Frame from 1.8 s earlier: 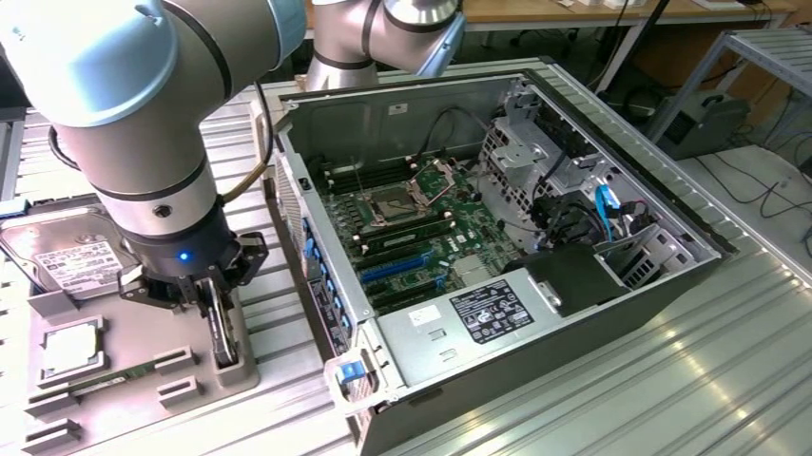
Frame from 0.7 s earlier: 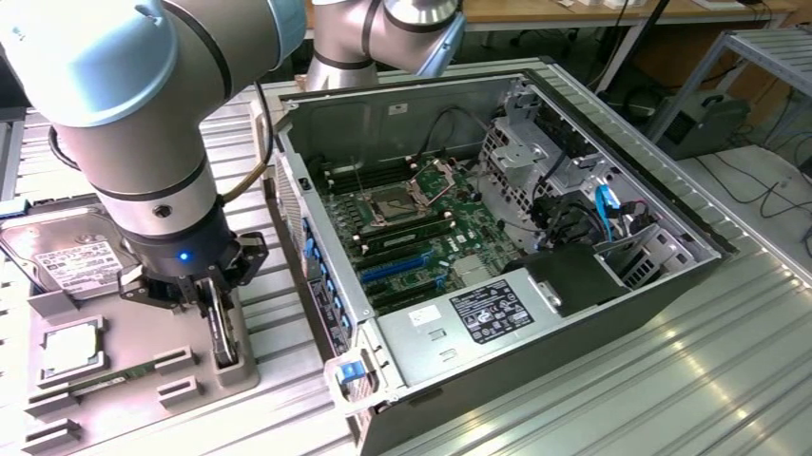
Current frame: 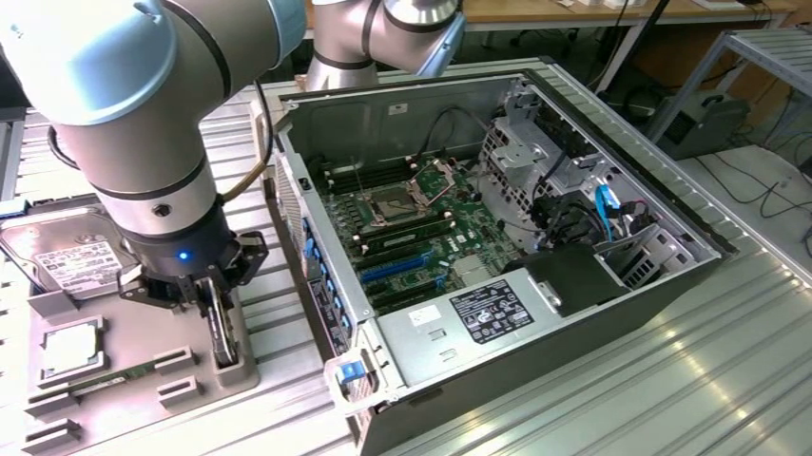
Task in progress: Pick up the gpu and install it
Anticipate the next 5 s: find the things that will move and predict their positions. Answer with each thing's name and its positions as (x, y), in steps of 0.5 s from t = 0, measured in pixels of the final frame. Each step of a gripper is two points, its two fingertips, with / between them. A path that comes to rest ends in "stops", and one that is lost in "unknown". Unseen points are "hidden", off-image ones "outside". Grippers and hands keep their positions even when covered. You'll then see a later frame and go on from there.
graphics card with metal bracket: (219, 322) (217, 318) (215, 314) (214, 312) (212, 309) (211, 307) (208, 301) (205, 296) (203, 290) (200, 283) (197, 275)
gripper: (223, 305)/(206, 311) (222, 302)/(204, 308) (221, 298)/(203, 304) (220, 297)/(202, 303) (220, 295)/(201, 301) (218, 291)/(200, 296) (217, 286)/(198, 291) (215, 281)/(195, 286) (213, 275)/(193, 280) (210, 268)/(190, 274) (208, 262)/(187, 268)

